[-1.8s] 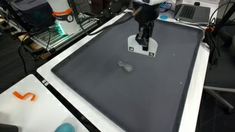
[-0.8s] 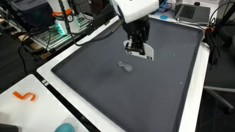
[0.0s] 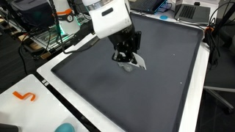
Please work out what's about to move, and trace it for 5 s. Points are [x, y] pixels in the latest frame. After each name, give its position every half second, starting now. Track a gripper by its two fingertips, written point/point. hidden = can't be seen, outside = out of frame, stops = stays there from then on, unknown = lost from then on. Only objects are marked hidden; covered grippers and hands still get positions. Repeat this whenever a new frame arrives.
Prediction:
white plastic scraper with markers: [134, 60] [130, 60] [125, 57] [122, 54] [119, 55] [118, 53] [120, 47] [125, 42] [130, 36] [135, 29] [138, 23]
gripper: [134, 63]/[135, 62] [131, 63]/[131, 62] [125, 59]/[126, 58] [122, 57]/[122, 56] [119, 58]/[119, 58] [118, 57]/[119, 56] [124, 52]/[124, 51] [128, 46]/[128, 45] [132, 41]/[132, 41] [138, 34]/[138, 34] [141, 28]/[141, 27]

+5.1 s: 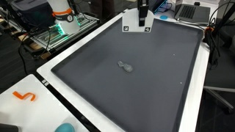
white plastic scraper with markers: [138, 21] [140, 15] [143, 11] [144, 9] [140, 21] [135, 40] [135, 48] [136, 54] [137, 57] [135, 60] [133, 62]
gripper: [141, 26]/[141, 26] [144, 21]/[144, 20] [147, 14]/[147, 13] [148, 13]/[147, 13] [145, 24]/[144, 24] [137, 45]/[136, 44] [136, 53]/[136, 53] [139, 54]/[139, 54] [140, 57]/[140, 56] [138, 59]/[138, 58] [136, 60]/[136, 60]

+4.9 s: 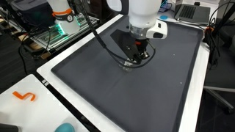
white plastic scraper with markers: [133, 62] [132, 63] [131, 63] [130, 64] [127, 66] [124, 66] [121, 68] [119, 69] [116, 70] [113, 72] [108, 75]
clear gel blob: [126, 67] [126, 67] [125, 67] [125, 67] [125, 68] [124, 69] [123, 70] [122, 70] [122, 71] [121, 72] [119, 73]
gripper: [136, 60]/[136, 60] [136, 61]/[136, 61] [135, 62]/[134, 62] [133, 64]/[133, 63] [131, 65]/[130, 65] [127, 67]/[127, 67] [124, 69]/[123, 69] [121, 71]/[121, 71] [120, 73]/[120, 72] [117, 74]/[117, 73] [112, 78]/[111, 77]

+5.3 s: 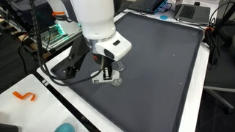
white plastic scraper with markers: [105, 77] [107, 70] [111, 64] [118, 58] [122, 53] [126, 50] [128, 47] [132, 37] [135, 32] [137, 34] [137, 39]
gripper: [110, 79]/[110, 78] [111, 73]/[111, 72] [115, 67]/[115, 66] [122, 62]/[122, 61] [127, 57]/[127, 56] [131, 54]/[131, 53] [132, 53]/[132, 53] [136, 43]/[136, 42] [138, 36]/[138, 35] [139, 38]/[140, 38] [140, 43]/[140, 43]

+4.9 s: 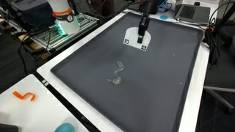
white plastic scraper with markers: [137, 39] [139, 42] [141, 45] [142, 48] [142, 50] [141, 53] [141, 55] [136, 59] [129, 67] [122, 73] [118, 76]
gripper: [140, 43]/[140, 43] [142, 46]/[142, 46] [142, 50]/[142, 50] [144, 52]/[144, 52] [146, 54]/[146, 54] [146, 55]/[146, 54] [143, 58]/[143, 58] [137, 64]/[138, 63] [129, 70]/[129, 70] [121, 76]/[122, 75] [118, 79]/[119, 78]

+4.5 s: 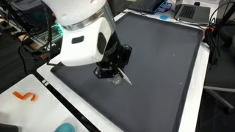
white plastic scraper with markers: [121, 73] [118, 76] [115, 78] [111, 78] [108, 76] [110, 68] [111, 61] [112, 54] [113, 42] [116, 26] [119, 16]
gripper: [121, 76]/[122, 75] [118, 79]/[119, 78] [115, 79]/[116, 79] [111, 79]/[112, 78] [108, 77]/[108, 77] [109, 71]/[109, 70] [111, 63]/[111, 63] [111, 57]/[112, 56] [116, 47]/[117, 47] [118, 30]/[119, 30] [121, 20]/[122, 19]

